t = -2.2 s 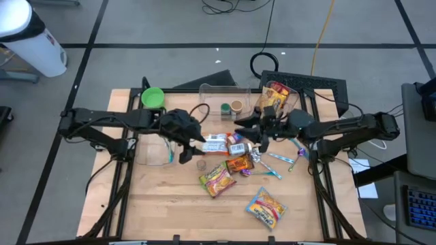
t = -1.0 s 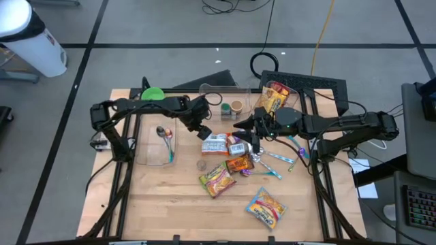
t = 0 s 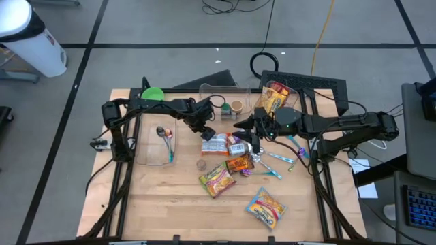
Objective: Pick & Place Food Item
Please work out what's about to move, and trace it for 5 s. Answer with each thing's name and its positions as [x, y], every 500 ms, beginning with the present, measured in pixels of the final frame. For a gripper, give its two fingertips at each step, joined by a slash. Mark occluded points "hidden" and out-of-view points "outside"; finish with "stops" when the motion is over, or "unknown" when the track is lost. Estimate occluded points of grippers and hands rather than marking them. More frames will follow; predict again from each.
orange ramen packet: [216, 144] [216, 145] [216, 147] [216, 148] [211, 140] [203, 139] [200, 141] stops
robot's left gripper: [202, 132]/[209, 138] [204, 137]/[210, 142] [206, 141]/[209, 143] [208, 142]/[208, 142] [204, 137]/[204, 137] [202, 128]/[202, 128] [202, 126]/[202, 126] [200, 120]/[201, 121] [193, 125]/[196, 133] [192, 129]/[195, 138] [191, 133]/[195, 140]
robot's right gripper: [232, 133]/[234, 126] [232, 133]/[234, 126] [232, 134]/[234, 126] [232, 134]/[234, 127] [232, 133]/[234, 126] [232, 117]/[234, 112] [229, 118]/[231, 112] [227, 120]/[229, 113] [227, 122]/[229, 114] stops

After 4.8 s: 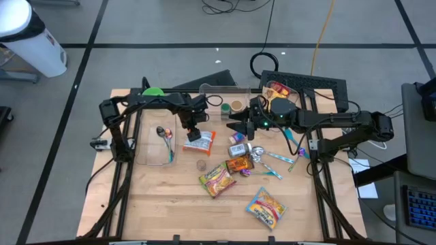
orange ramen packet: [200, 141] [199, 142] [200, 141] [201, 137] [211, 126] [218, 117] [218, 115] stops
robot's left gripper: [191, 131]/[195, 139] [191, 135]/[193, 139] [192, 136]/[192, 137] [194, 134]/[194, 134] [204, 123]/[204, 123] [210, 116]/[210, 116] [211, 113]/[211, 113] stops
robot's right gripper: [227, 125]/[229, 117] [227, 125]/[229, 117] [227, 125]/[229, 118] [227, 125]/[229, 118] [228, 113]/[229, 105] [229, 104]/[231, 98] [226, 111]/[229, 104] [227, 114]/[231, 108] [228, 113]/[229, 111] stops

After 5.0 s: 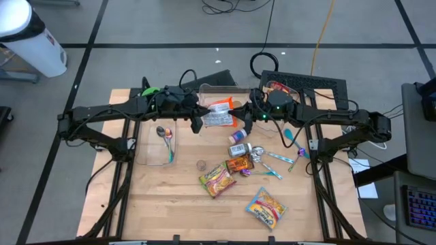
orange ramen packet: [219, 113] [220, 114] [221, 114] [234, 116] [257, 109] [245, 100] [234, 92] [223, 85] [215, 78] stops
robot's left gripper: [210, 111]/[210, 111] [210, 110]/[212, 114] [211, 99]/[213, 107] [209, 97]/[211, 105] [209, 101]/[210, 110] [209, 107]/[209, 116] [210, 100]/[214, 110] [203, 92]/[210, 103] [204, 88]/[212, 99] [208, 85]/[216, 96] [207, 84]/[214, 93]
robot's right gripper: [229, 112]/[229, 112] [228, 114]/[228, 114] [229, 115]/[229, 115] [239, 113]/[239, 113] [259, 107]/[259, 107] [259, 105]/[259, 105] [235, 89]/[235, 89] [221, 79]/[221, 79] [218, 74]/[218, 74] [216, 77]/[216, 77] [215, 80]/[215, 80]

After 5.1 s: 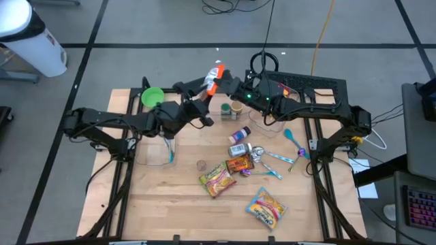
orange ramen packet: [213, 81] [212, 81] [212, 80] [211, 80] [211, 80] [211, 80] [211, 80] [209, 85] [210, 107] [214, 129] [214, 132]
robot's left gripper: [208, 85]/[213, 92] [208, 85]/[213, 91] [209, 86]/[212, 90] [211, 88]/[212, 90] [212, 89]/[212, 89] [212, 89]/[212, 89] [211, 88]/[212, 89] [207, 86]/[207, 86] [209, 98]/[209, 98] [215, 124]/[215, 124] [215, 125]/[215, 125]
robot's right gripper: [215, 80]/[215, 80] [215, 80]/[215, 80] [215, 80]/[215, 80] [215, 80]/[215, 80] [215, 80]/[215, 80] [214, 80]/[215, 80] [214, 77]/[215, 79] [218, 72]/[218, 72] [229, 81]/[229, 75] [229, 111]/[228, 103] [223, 126]/[221, 118]

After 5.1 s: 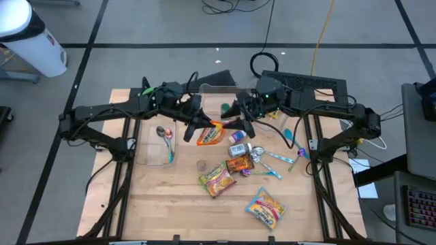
orange ramen packet: [214, 132] [214, 132] [213, 132] [216, 129] [227, 120] [249, 105] [265, 103] [269, 102] stops
robot's left gripper: [215, 125]/[215, 125] [215, 125]/[215, 125] [216, 125]/[215, 125] [216, 114]/[216, 118] [213, 108]/[213, 115] [208, 100]/[208, 107] [206, 100]/[206, 108] stops
robot's right gripper: [223, 126]/[222, 118] [224, 126]/[223, 121] [224, 123]/[224, 123] [224, 123]/[224, 123] [234, 109]/[234, 109] [254, 96]/[254, 96] [268, 94]/[268, 94] [275, 97]/[275, 97] stops

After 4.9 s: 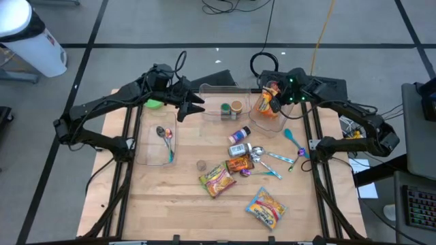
robot's left gripper: [204, 103]/[205, 110] [204, 103]/[205, 110] [204, 102]/[205, 110] [205, 103]/[205, 110] [205, 104]/[205, 111] [205, 102]/[205, 110] [203, 94]/[205, 102] [203, 94]/[205, 102] [203, 93]/[206, 101] [203, 93]/[206, 101] [205, 87]/[208, 95]
robot's right gripper: [272, 98]/[272, 98] [273, 97]/[273, 97] [273, 97]/[273, 97] [269, 98]/[269, 98] [270, 98]/[270, 97] [268, 95]/[272, 92] [261, 81]/[264, 78] [244, 116]/[244, 111] [229, 140]/[229, 134] [233, 130]/[234, 124] [237, 118]/[237, 112]

